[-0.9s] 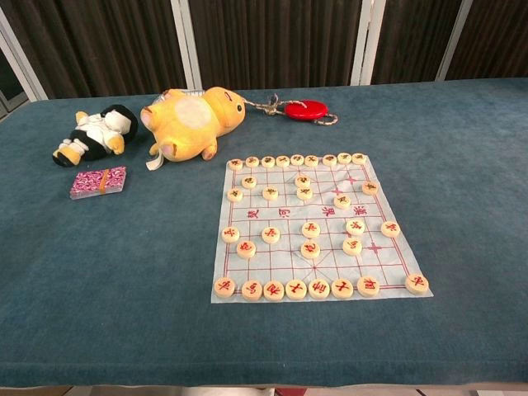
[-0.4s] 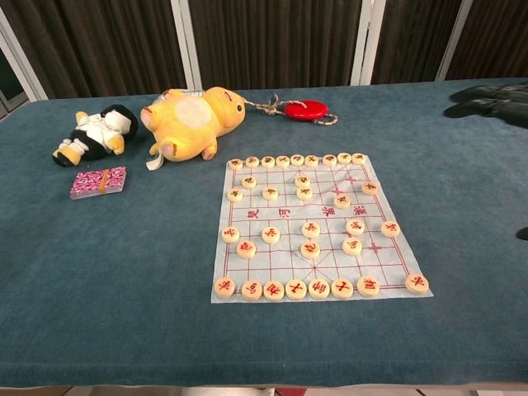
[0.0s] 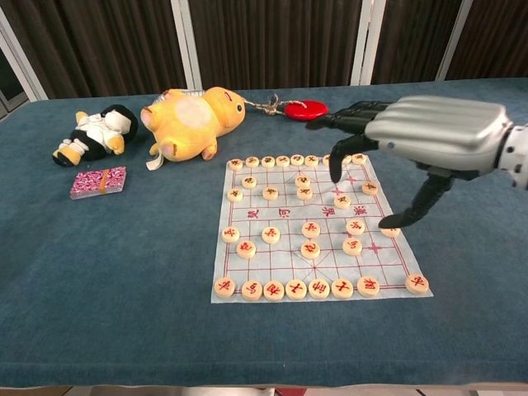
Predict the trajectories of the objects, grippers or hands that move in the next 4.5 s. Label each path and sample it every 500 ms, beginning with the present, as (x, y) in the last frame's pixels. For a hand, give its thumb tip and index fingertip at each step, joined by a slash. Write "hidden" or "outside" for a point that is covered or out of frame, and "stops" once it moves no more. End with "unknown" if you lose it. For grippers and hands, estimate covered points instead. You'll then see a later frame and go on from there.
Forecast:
round wooden xiangqi piece with red cannon character: (310, 249) (310, 249) (310, 249) (310, 249) (310, 244) (308, 210) (310, 176) (304, 186) stops
five-fingered robot hand: (380, 224)/(335, 181) (346, 256)/(314, 226) (325, 257)/(304, 238) (320, 260)/(301, 242) (315, 255)/(301, 238) (313, 221)/(301, 203) (313, 186)/(304, 170) (306, 196)/(299, 180) (308, 196)/(299, 181) (310, 195)/(291, 172)

